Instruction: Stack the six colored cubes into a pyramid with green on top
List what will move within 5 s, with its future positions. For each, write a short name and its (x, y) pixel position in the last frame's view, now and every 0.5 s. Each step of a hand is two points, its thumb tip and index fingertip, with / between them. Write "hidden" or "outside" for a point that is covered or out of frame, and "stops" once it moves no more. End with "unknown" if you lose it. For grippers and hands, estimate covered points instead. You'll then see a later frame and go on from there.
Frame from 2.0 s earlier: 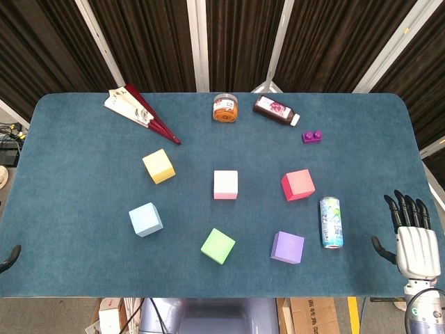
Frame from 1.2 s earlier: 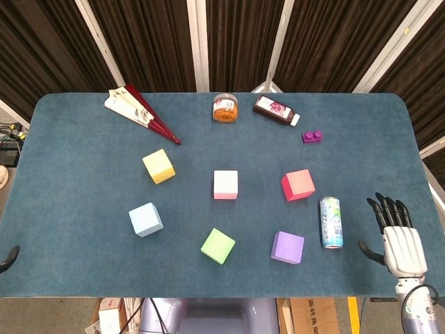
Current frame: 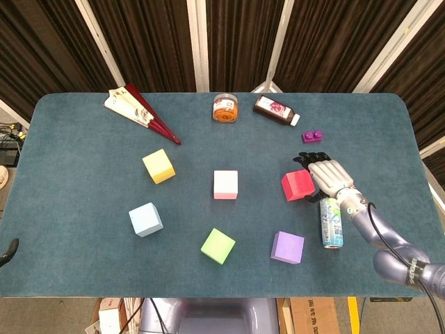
red cube: (298, 185) (298, 185) (298, 185) (298, 185) (297, 186) (293, 184) (284, 184) (266, 188) (255, 185) (248, 184) (248, 183)
left robot hand: (17, 239)/(0, 198) (19, 239)/(0, 197) (21, 239)/(0, 197) (24, 239)/(4, 196) (24, 238)/(5, 196) (24, 236)/(4, 195) (22, 232)/(3, 190) (20, 229)/(0, 187) (15, 230)/(0, 188) (11, 229)/(0, 188) (8, 229)/(0, 188)
right robot hand: (306, 197)/(293, 159) (307, 200)/(293, 163) (305, 198)/(293, 168) (304, 197)/(295, 169) (303, 195)/(295, 170) (298, 194)/(291, 168) (286, 194)/(286, 167) (267, 200)/(269, 170) (256, 197)/(257, 168) (250, 196)/(250, 167) (249, 195)/(250, 167)

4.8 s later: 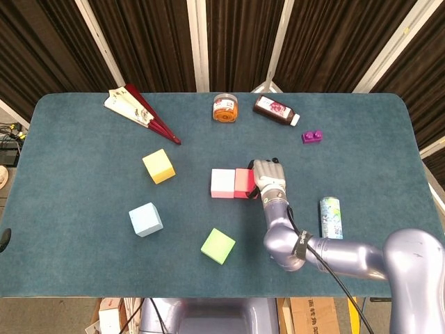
left robot hand: (8, 229)/(0, 188) (8, 230)/(0, 188) (8, 230)/(0, 188) (8, 229)/(0, 188) (8, 229)/(0, 188) (8, 229)/(0, 188) (8, 229)/(0, 188) (8, 229)/(0, 187) (13, 228)/(0, 185) (39, 212)/(29, 165) (70, 189)/(73, 142)
right robot hand: (248, 195)/(249, 167) (250, 195)/(252, 167) (250, 195)/(251, 168) (249, 195)/(251, 168) (248, 195)/(250, 168) (248, 196)/(250, 168) (248, 198)/(249, 168) (249, 199)/(249, 163) (274, 201)/(273, 160) (326, 217)/(335, 174) (356, 241)/(372, 197)

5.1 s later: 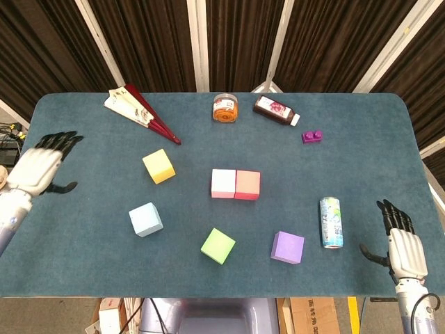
yellow cube: (159, 166) (159, 166) (159, 166) (159, 166) (159, 166) (159, 166) (161, 166) (147, 167) (112, 171) (121, 172) (124, 175)
left robot hand: (76, 184)/(83, 137) (106, 175)/(125, 135) (120, 176)/(142, 138) (132, 174)/(154, 139) (143, 174)/(166, 141) (147, 176)/(172, 146) (149, 175)/(169, 148) (133, 178)/(149, 147) (102, 186)/(106, 151) (116, 186)/(114, 152) (122, 191)/(118, 152)
right robot hand: (361, 246)/(378, 202) (360, 244)/(378, 202) (362, 243)/(383, 202) (365, 242)/(388, 202) (365, 241)/(389, 204) (366, 241)/(390, 204) (364, 241)/(389, 205) (364, 241)/(389, 204) (361, 242)/(384, 205) stops

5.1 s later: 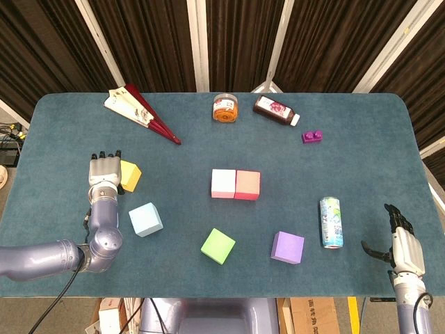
yellow cube: (124, 175) (124, 175) (124, 175) (124, 175) (124, 175) (124, 175) (125, 175) (123, 175) (129, 169) (155, 175) (178, 181)
left robot hand: (123, 193)/(119, 152) (114, 183)/(115, 138) (115, 183)/(133, 144) (114, 186)/(133, 149) (114, 186)/(130, 150) (118, 186)/(132, 154) (122, 186)/(134, 158) (121, 185)/(132, 159) (128, 179)/(137, 152) (154, 186)/(162, 157) (178, 192)/(185, 162)
right robot hand: (362, 242)/(385, 205) (361, 242)/(384, 205) (360, 243)/(383, 206) (360, 243)/(383, 207) (359, 244)/(381, 207) (360, 244)/(383, 207) (361, 244)/(384, 207) (360, 244)/(383, 207) (361, 243)/(384, 207) (357, 244)/(379, 207) (355, 245)/(375, 207)

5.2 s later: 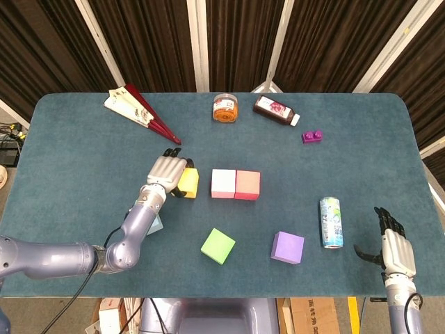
yellow cube: (186, 182) (186, 179) (193, 181) (196, 181) stops
left robot hand: (186, 193)/(193, 164) (188, 190)/(194, 159) (195, 191)/(201, 162) (197, 192)/(203, 162) (199, 192)/(205, 162) (200, 193)/(206, 164) (201, 193)/(207, 164) (202, 193)/(208, 164) (203, 194)/(210, 164) (200, 193)/(209, 155) (173, 182)/(179, 138)
right robot hand: (355, 246)/(375, 207) (355, 244)/(376, 207) (358, 244)/(380, 207) (359, 244)/(381, 207) (360, 244)/(383, 207) (361, 243)/(383, 207) (362, 243)/(385, 207) (363, 244)/(385, 207) (363, 243)/(386, 207) (363, 243)/(385, 207) (356, 245)/(376, 207)

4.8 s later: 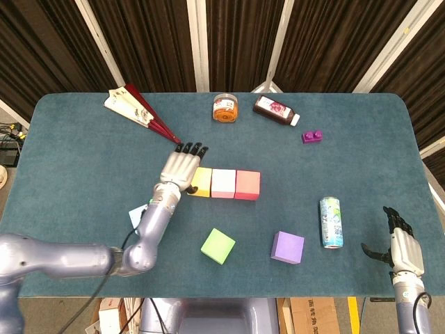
left robot hand: (197, 189)/(207, 148) (138, 171)/(137, 122) (84, 201)/(73, 153) (61, 214)/(41, 168) (58, 218)/(41, 173) (58, 216)/(42, 173) (57, 213)/(39, 171) (56, 212)/(38, 170) stops
right robot hand: (362, 244)/(384, 207) (347, 245)/(364, 205) (338, 252)/(350, 208) (319, 263)/(327, 218) (301, 263)/(306, 218) (292, 261)/(296, 220) (291, 264)/(294, 221) (288, 268)/(291, 224) (288, 266)/(290, 227) (286, 264)/(288, 229) (284, 263)/(284, 229)

